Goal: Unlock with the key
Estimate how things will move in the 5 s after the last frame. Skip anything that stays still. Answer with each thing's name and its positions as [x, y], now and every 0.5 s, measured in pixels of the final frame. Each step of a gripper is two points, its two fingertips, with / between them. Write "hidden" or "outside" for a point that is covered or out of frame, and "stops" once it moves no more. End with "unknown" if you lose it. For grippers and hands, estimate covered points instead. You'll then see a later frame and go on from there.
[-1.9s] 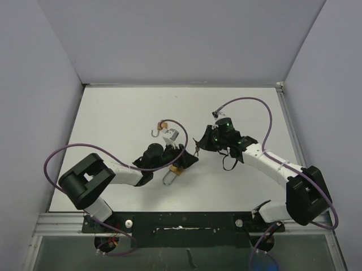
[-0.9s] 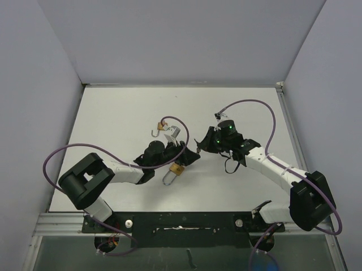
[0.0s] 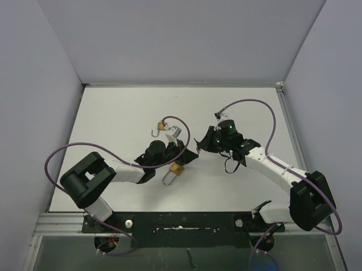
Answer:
small silver keys on a ring: [198, 147] [198, 147] [198, 147] [199, 146] [199, 146] [199, 147] [199, 147] [199, 147] [200, 149] [201, 152] [200, 155]
robot's left gripper: [197, 155]/[198, 155] [197, 155]/[198, 156] [196, 155]/[200, 156] [198, 154]/[202, 155] [197, 153]/[201, 154] [190, 152]/[194, 152] [194, 153]/[198, 154] [194, 154]/[198, 155] [187, 145]/[191, 146] [190, 147]/[194, 149] [192, 149]/[196, 151]
robot's right gripper: [199, 145]/[200, 145] [199, 145]/[200, 145] [200, 144]/[201, 145] [199, 144]/[200, 144] [199, 144]/[200, 144] [200, 145]/[202, 145] [200, 145]/[202, 146] [200, 145]/[201, 145] [201, 148]/[202, 148] [202, 151]/[204, 150] [200, 153]/[202, 153]

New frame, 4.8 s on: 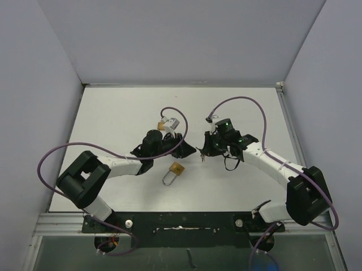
small silver keys on a ring: [201, 154] [199, 156] [197, 157] [196, 156] [195, 154] [194, 155] [193, 150] [193, 148] [197, 146] [197, 147] hidden
robot's left gripper: [192, 148]/[196, 149] [192, 149]/[196, 150] [194, 149]/[195, 149] [194, 148]/[195, 148] [193, 146]/[193, 147] [190, 148]/[191, 148] [192, 144]/[193, 144] [189, 140]/[190, 140] [192, 139]/[192, 138] [193, 143]/[194, 142] [193, 146]/[194, 145]
robot's right gripper: [202, 152]/[203, 152] [198, 154]/[199, 154] [197, 155]/[198, 155] [197, 155]/[198, 154] [196, 154]/[198, 154] [201, 152]/[207, 151] [197, 149]/[207, 143] [204, 139]/[210, 139] [203, 140]/[209, 138] [201, 145]/[209, 140] [196, 154]/[203, 147]

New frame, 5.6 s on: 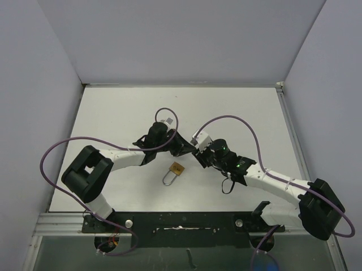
robot's left gripper: [195, 149]/[196, 148] [199, 149]/[199, 148] [196, 149]/[199, 144] [188, 148]/[192, 143] [189, 143]/[193, 139] [192, 144]/[196, 142] [197, 147]/[201, 145] [197, 149]/[201, 147] [199, 149]/[202, 148] stops
robot's right gripper: [197, 156]/[203, 149] [197, 152]/[201, 148] [201, 149]/[203, 147] [206, 144]/[207, 143] [197, 152]/[198, 150] [196, 153]/[197, 152] [196, 154]/[197, 153] [196, 154]/[197, 153] [196, 156]/[197, 154] [197, 156]/[198, 155] [195, 156]/[199, 151]

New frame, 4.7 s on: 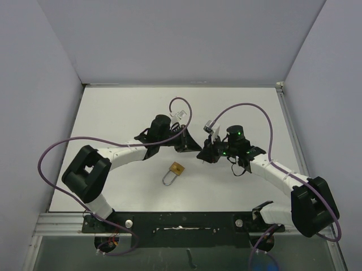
small silver keys on a ring: [202, 156] [200, 155] [199, 153] [200, 150] [202, 147] [202, 148] [204, 147] [209, 149] stops
robot's left gripper: [201, 149]/[201, 149] [198, 149]/[199, 148] [193, 148]/[194, 148] [196, 143]/[196, 142] [197, 141]/[198, 140] [197, 142]/[198, 141] [192, 145]/[194, 140] [177, 149]/[183, 146] [166, 163]/[181, 164] [168, 166]/[183, 170] [169, 168]/[184, 172]
robot's right gripper: [196, 156]/[198, 154] [195, 155]/[200, 148] [204, 149]/[210, 145] [203, 146]/[207, 143] [202, 145]/[205, 143] [202, 144]/[203, 143] [203, 143]/[204, 143] [211, 144]/[212, 144] stops

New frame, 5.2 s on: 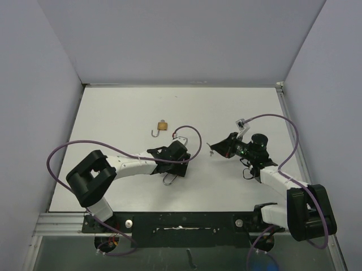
small silver keys on a ring: [210, 150] [211, 152] [211, 159] [208, 163] [206, 164] [205, 167] [198, 170] [195, 171] stops
robot's left gripper: [169, 167]/[183, 172] [170, 168]/[183, 173] [176, 166]/[187, 170] [179, 165]/[189, 171] [178, 172]/[184, 183] [177, 165]/[182, 176] [182, 165]/[184, 176] stops
robot's right gripper: [212, 146]/[212, 146] [212, 146]/[212, 146] [213, 155]/[213, 155] [209, 159]/[210, 159] [208, 161]/[208, 161] [205, 163]/[206, 163] [198, 166]/[198, 166] [195, 167]/[195, 167] stops

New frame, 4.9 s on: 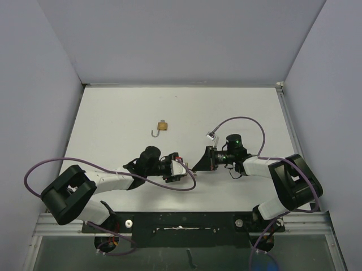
small silver keys on a ring: [193, 172] [193, 173] [193, 172] hidden hidden hidden hidden hidden [199, 161] stops
brass padlock with long shackle: [179, 169] [179, 168] hidden hidden hidden hidden hidden [187, 167] stops
robot's left gripper: [183, 163]/[184, 175] [184, 163]/[184, 176] [184, 165]/[184, 178] [185, 166]/[187, 178] [184, 163]/[187, 174] [184, 160]/[187, 172] [185, 159]/[189, 170] [186, 158]/[190, 169] [189, 153]/[193, 165] [189, 156]/[194, 167] [190, 156]/[194, 168]
robot's right gripper: [193, 169]/[193, 169] [192, 170]/[193, 170] [192, 171]/[192, 171] [192, 169]/[192, 169] [191, 165]/[192, 165] [191, 163]/[191, 163] [189, 162]/[189, 162] [190, 162]/[191, 161] [197, 159]/[200, 158] stops

